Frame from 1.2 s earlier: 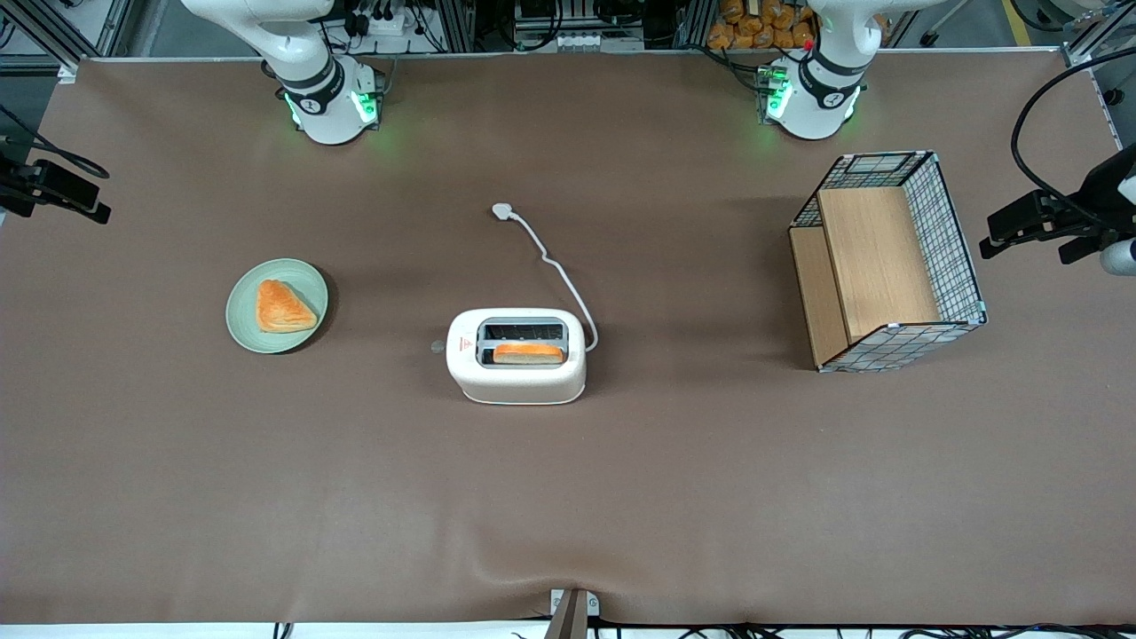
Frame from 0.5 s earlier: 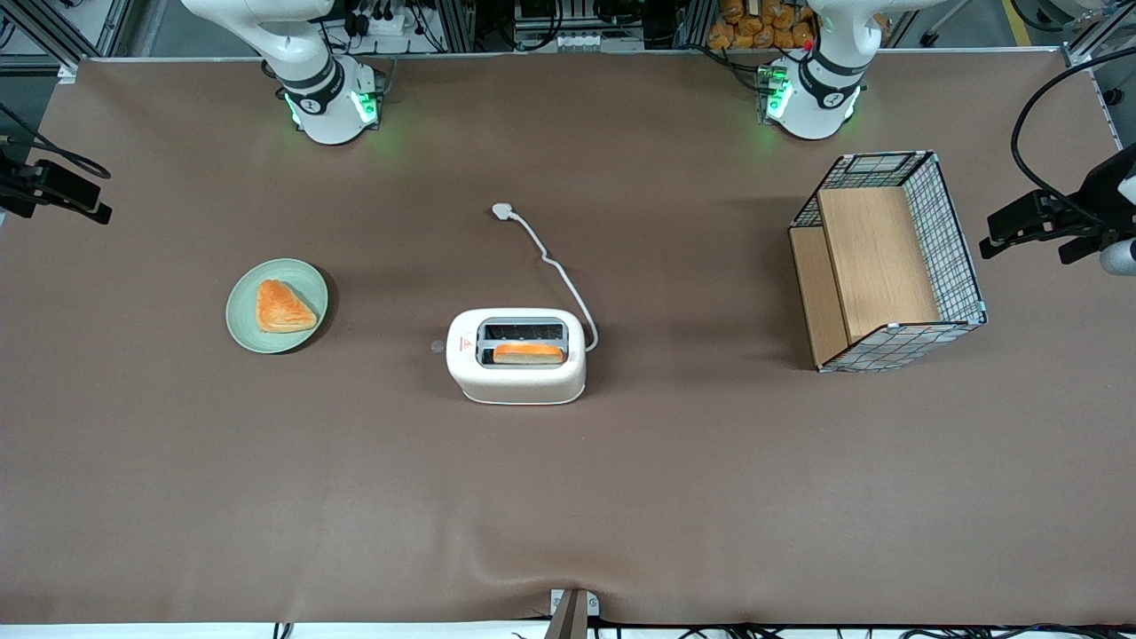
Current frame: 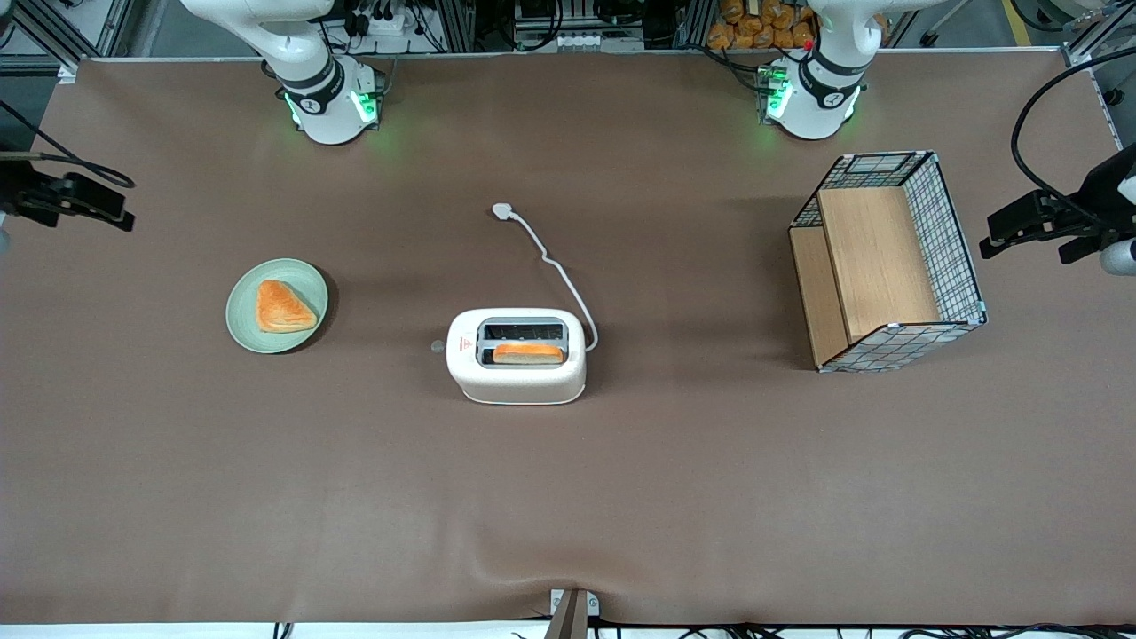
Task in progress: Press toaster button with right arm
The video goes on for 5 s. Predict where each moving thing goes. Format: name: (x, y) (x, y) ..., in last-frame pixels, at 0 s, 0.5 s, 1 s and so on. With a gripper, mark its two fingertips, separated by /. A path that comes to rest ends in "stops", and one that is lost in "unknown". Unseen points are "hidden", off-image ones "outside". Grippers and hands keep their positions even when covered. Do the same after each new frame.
gripper: (62, 222)/(131, 225) (167, 250)/(226, 245) (288, 278)/(334, 271) (355, 320)/(389, 315) (417, 338)/(418, 338) (426, 340)/(427, 340) (437, 340)/(438, 340) (442, 346)/(442, 346) stops

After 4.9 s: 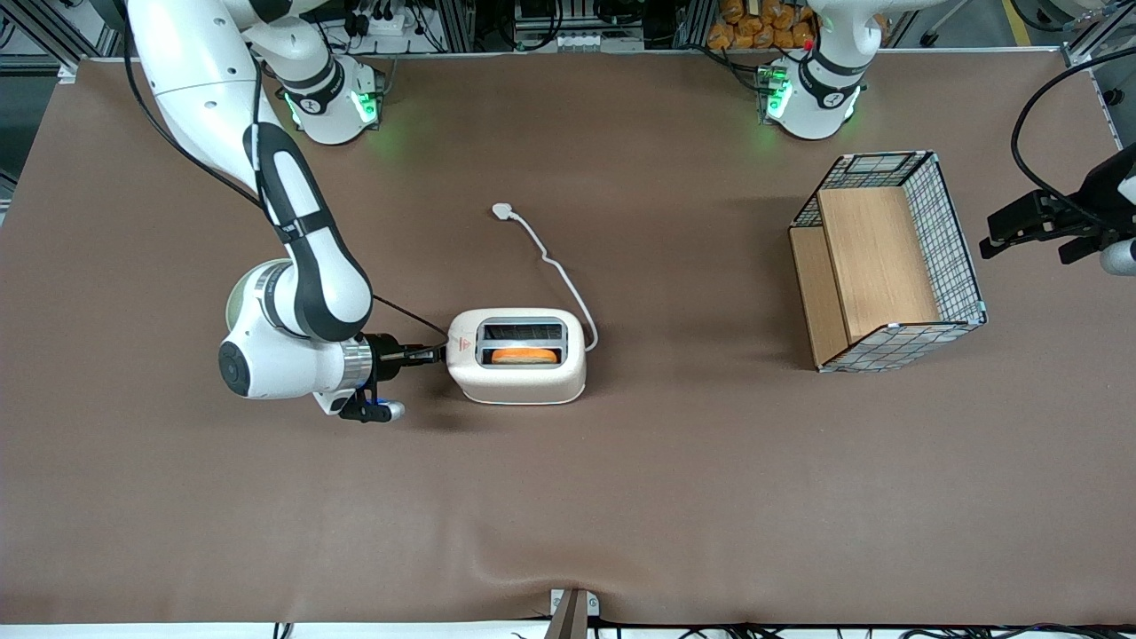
gripper: (446, 352)/(446, 352) (445, 353)/(445, 353) (379, 353)/(392, 353) (267, 342)/(310, 339) (145, 316)/(202, 314) (87, 274)/(147, 273) (89, 253)/(151, 253) (74, 235)/(139, 237) (58, 210)/(126, 214) stops

